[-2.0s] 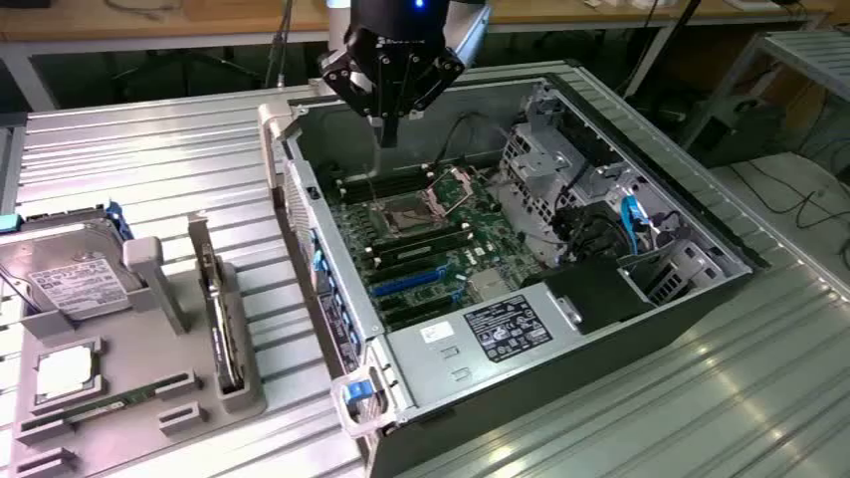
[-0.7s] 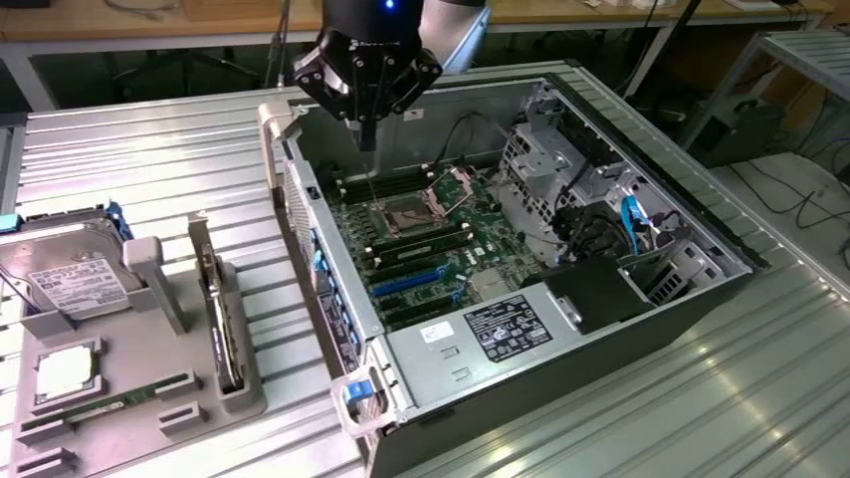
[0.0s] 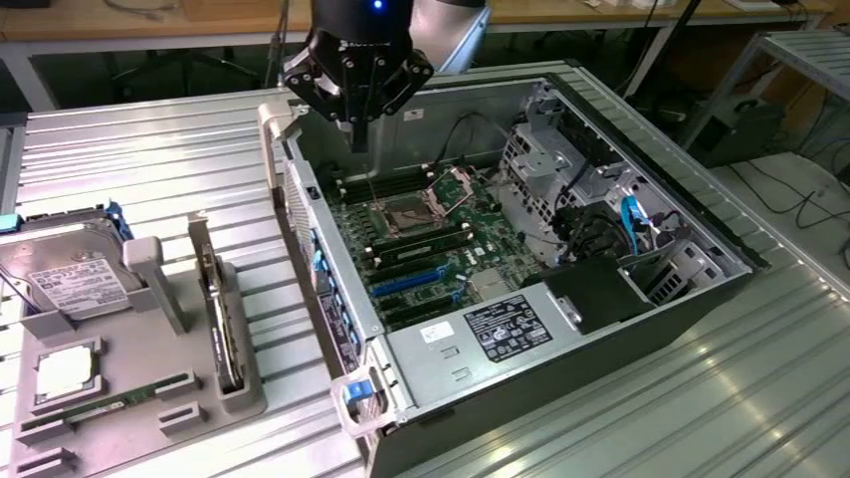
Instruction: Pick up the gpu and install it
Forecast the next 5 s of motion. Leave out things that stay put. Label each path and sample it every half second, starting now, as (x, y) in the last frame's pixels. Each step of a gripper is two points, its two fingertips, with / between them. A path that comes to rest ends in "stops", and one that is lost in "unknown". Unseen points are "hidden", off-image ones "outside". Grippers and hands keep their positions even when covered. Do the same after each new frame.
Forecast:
gripper: (356, 147)/(356, 147) (345, 149)/(344, 149) (337, 150)/(337, 150) (329, 152)/(329, 152) (322, 153)/(321, 153) (312, 155)/(312, 155) (299, 159)/(298, 159) (284, 164)/(283, 164) (271, 173)/(270, 173) (259, 184)/(258, 184) (249, 193)/(248, 193)

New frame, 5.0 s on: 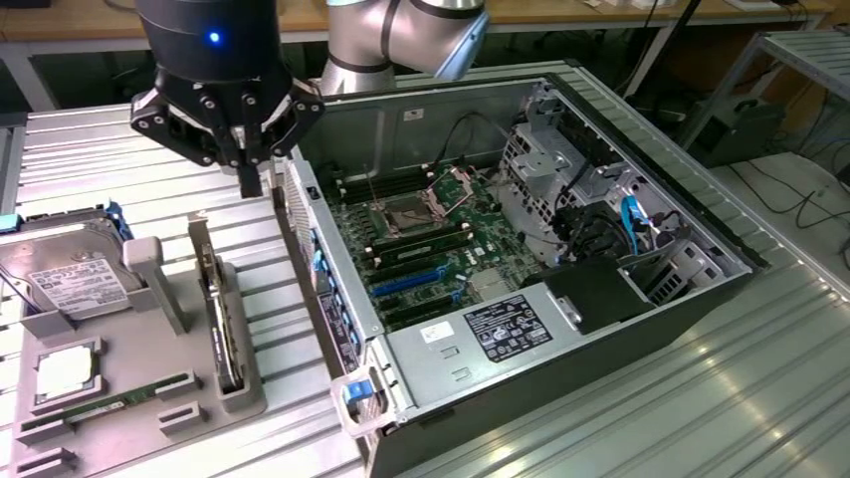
gripper: (249, 193)/(248, 193) (240, 198)/(240, 198) (235, 200)/(234, 201) (224, 204)/(223, 204) (209, 208)/(208, 209) (193, 213)/(192, 213) (176, 218)/(175, 218) (168, 220)/(167, 220) (168, 220)/(167, 220) (168, 220)/(167, 220) (177, 218)/(158, 222)

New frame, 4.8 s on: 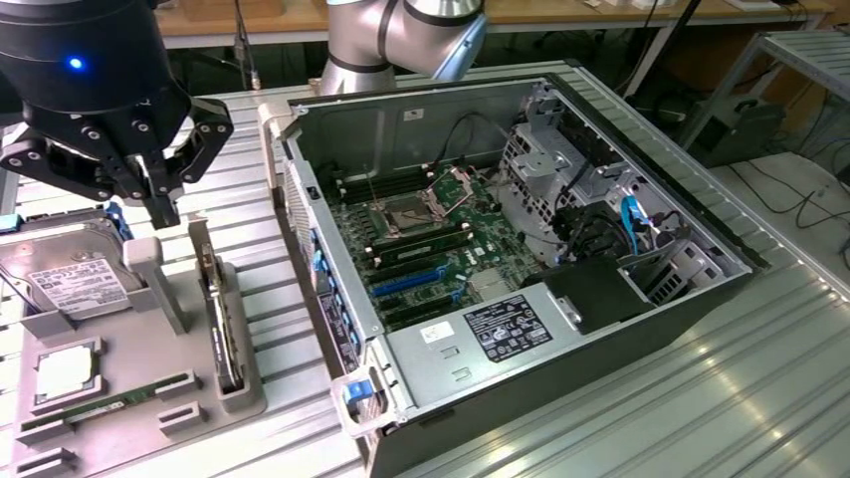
gripper: (168, 220)/(167, 220) (186, 215)/(149, 224) (197, 211)/(136, 225) (197, 211)/(135, 225) (197, 211)/(135, 225) (197, 211)/(135, 225) (198, 215)/(137, 229) (200, 218)/(138, 233) (202, 221)/(140, 236) (205, 224)/(143, 238) (206, 227)/(145, 242)

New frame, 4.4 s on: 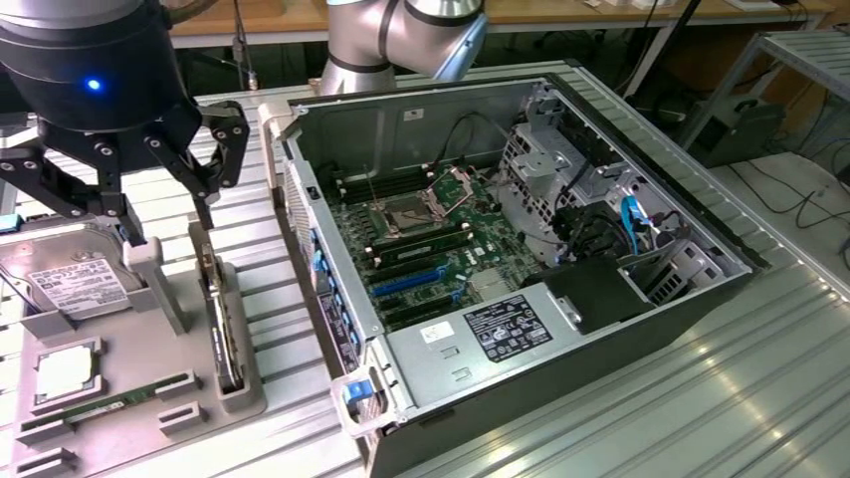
gripper: (204, 223)/(143, 237) (206, 227)/(144, 241) (207, 230)/(146, 245) (209, 238)/(150, 252) (212, 243)/(153, 258) (213, 249)/(156, 264) (216, 255)/(157, 270) (220, 257)/(154, 274) (221, 260)/(156, 278) stops

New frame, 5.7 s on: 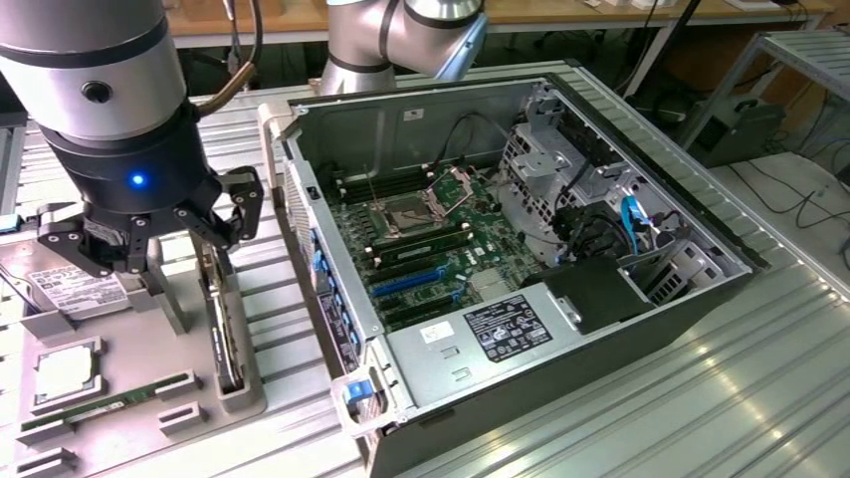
gripper: (224, 269)/(161, 287) (227, 277)/(164, 295) (229, 284)/(167, 302) (231, 291)/(170, 309) (233, 296)/(173, 314) (234, 302)/(176, 320) (236, 307)/(179, 325) (238, 309)/(182, 326) (239, 311)/(185, 327) (240, 312)/(187, 327) (242, 317)/(189, 332)

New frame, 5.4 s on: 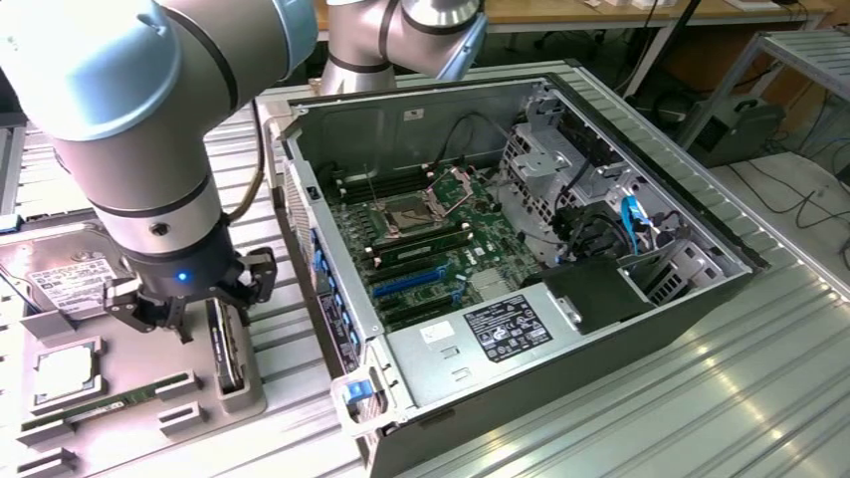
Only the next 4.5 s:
gripper: (243, 321)/(191, 335) (244, 323)/(192, 338) (244, 323)/(193, 338) (241, 327)/(197, 339) (240, 328)/(198, 340) (238, 330)/(203, 340) (237, 330)/(204, 339) (231, 332)/(211, 338) stops

